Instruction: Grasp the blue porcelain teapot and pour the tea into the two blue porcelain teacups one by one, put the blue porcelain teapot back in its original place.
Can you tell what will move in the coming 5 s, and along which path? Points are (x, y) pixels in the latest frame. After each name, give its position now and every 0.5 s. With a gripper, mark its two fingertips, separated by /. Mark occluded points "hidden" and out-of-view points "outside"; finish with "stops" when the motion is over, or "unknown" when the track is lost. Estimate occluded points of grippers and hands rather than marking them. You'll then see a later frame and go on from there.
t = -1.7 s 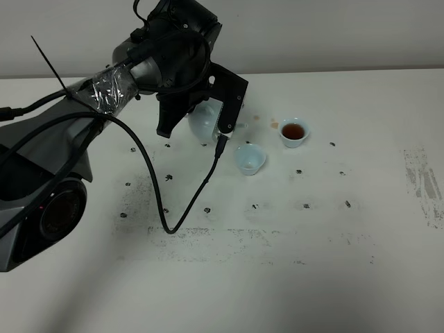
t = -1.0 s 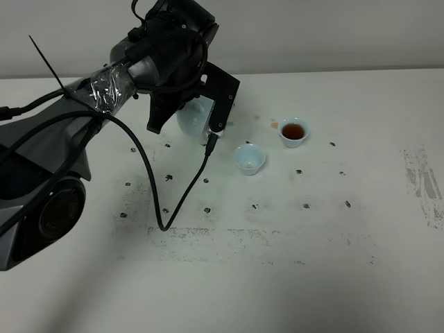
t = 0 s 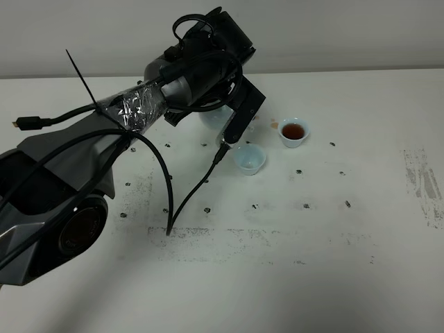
black robot gripper: (190, 106)/(189, 101) (193, 104)/(193, 99) (196, 104)/(198, 99) (200, 103)/(202, 99) (203, 103)/(206, 99) (206, 105)/(208, 101) (210, 106)/(213, 102) (210, 103)/(213, 99) (211, 100)/(215, 96) (217, 100)/(220, 96) (219, 100)/(222, 96)

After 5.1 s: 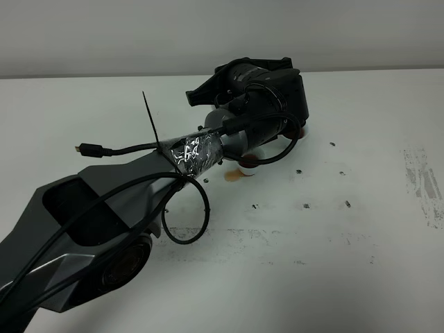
pale blue porcelain teapot: hidden hidden hidden hidden hidden hidden (218, 59) (201, 84) (182, 139) (190, 148) (197, 157)
black robot gripper: (219, 100)/(222, 96) (218, 102)/(221, 99) (218, 105)/(221, 101) (217, 105)/(220, 101) (213, 101)/(215, 96) (202, 88)/(202, 82) (192, 85)/(190, 77) (179, 115)/(176, 107) (160, 162)/(156, 154) (166, 171)/(163, 162) (173, 180)/(170, 171)

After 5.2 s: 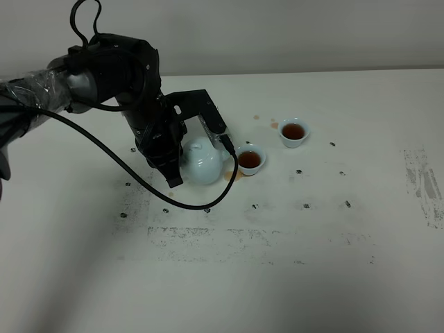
black robot gripper: (176, 185)/(173, 175) (176, 191)/(172, 180) (175, 191)/(171, 181) (176, 194)/(163, 184) (178, 188)/(159, 179) (145, 159)/(114, 154) (86, 119)/(40, 120) outside outside outside outside

